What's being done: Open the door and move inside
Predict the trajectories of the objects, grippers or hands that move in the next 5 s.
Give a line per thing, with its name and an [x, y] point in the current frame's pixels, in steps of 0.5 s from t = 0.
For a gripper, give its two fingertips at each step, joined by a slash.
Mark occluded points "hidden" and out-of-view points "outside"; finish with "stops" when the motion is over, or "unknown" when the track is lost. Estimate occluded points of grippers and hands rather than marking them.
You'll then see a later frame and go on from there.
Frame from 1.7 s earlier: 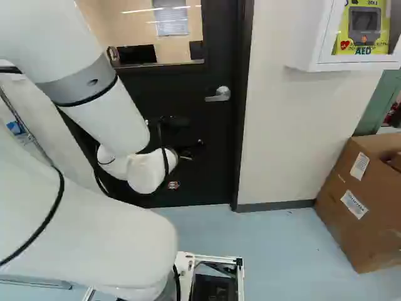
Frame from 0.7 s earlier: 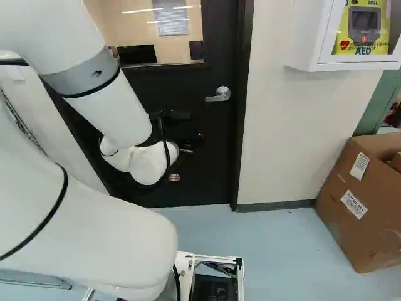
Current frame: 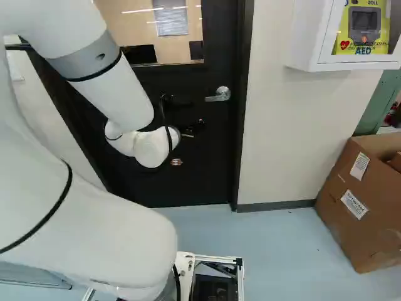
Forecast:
black robot gripper: [175, 120]/[202, 120] [176, 110]/[204, 110] [178, 101]/[205, 100] [181, 92]/[207, 91] [182, 88]/[208, 87] [184, 88]/[208, 88] [185, 95]/[209, 95] [186, 101]/[209, 101] [186, 106]/[210, 106] [185, 108]/[209, 108] [183, 111]/[208, 111]

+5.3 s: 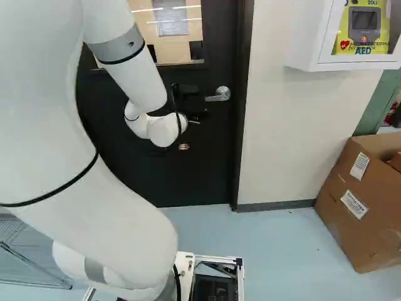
black robot gripper: [183, 110]/[208, 110] [182, 103]/[209, 103] [183, 97]/[209, 96] [187, 89]/[212, 88] [190, 87]/[215, 88] [192, 91]/[216, 91] [193, 96]/[217, 97] [194, 102]/[217, 104] [194, 108]/[217, 110] [196, 111]/[218, 113] [200, 110]/[222, 114]

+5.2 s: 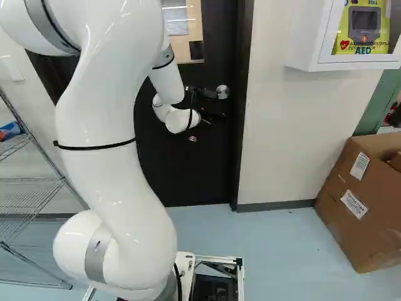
dark door with window and lever handle: [157, 88] [155, 88] [154, 87] [153, 86] [152, 85] [151, 85] [151, 85] [151, 84] [148, 84] [145, 82] [143, 82]
black robot gripper: [203, 110]/[224, 115] [203, 108]/[223, 113] [202, 106]/[221, 110] [200, 104]/[218, 108] [197, 104]/[216, 108] [193, 105]/[211, 108] [181, 106]/[200, 107] [174, 105]/[192, 105] [172, 104]/[189, 104] [170, 104]/[188, 103] [169, 105]/[187, 105]

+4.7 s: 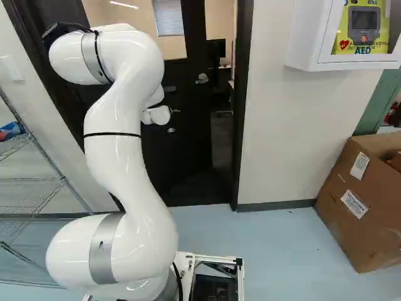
black robot gripper: [170, 105]/[187, 104] [169, 106]/[187, 105] [169, 108]/[189, 107] [171, 110]/[192, 110] [174, 114]/[196, 114] [179, 117]/[202, 117] [183, 122]/[208, 122] [188, 126]/[213, 126] [194, 130]/[221, 131] stops

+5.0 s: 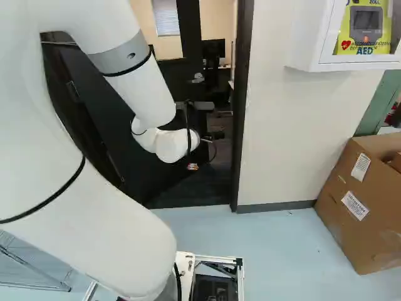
dark door with window and lever handle: [142, 82] [154, 83] [167, 84] [175, 85] [178, 87] [177, 89] [177, 91] stops

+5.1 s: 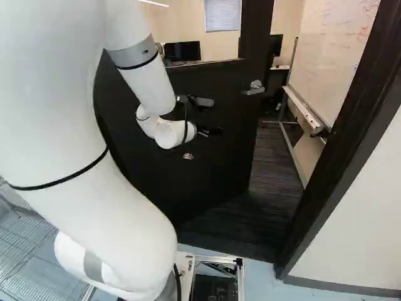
dark door with window and lever handle: [177, 92] [174, 91] [171, 90] [166, 89] [160, 87] [155, 87] [151, 86] [147, 85] [139, 85] [132, 85] [127, 85]
black robot gripper: [198, 125]/[222, 129] [196, 123]/[219, 128] [192, 120]/[215, 126] [188, 119]/[209, 124] [183, 117]/[204, 121] [178, 116]/[199, 120] [173, 115]/[194, 118] [169, 115]/[189, 117] [163, 114]/[183, 114] [159, 114]/[178, 113] [155, 114]/[174, 112]

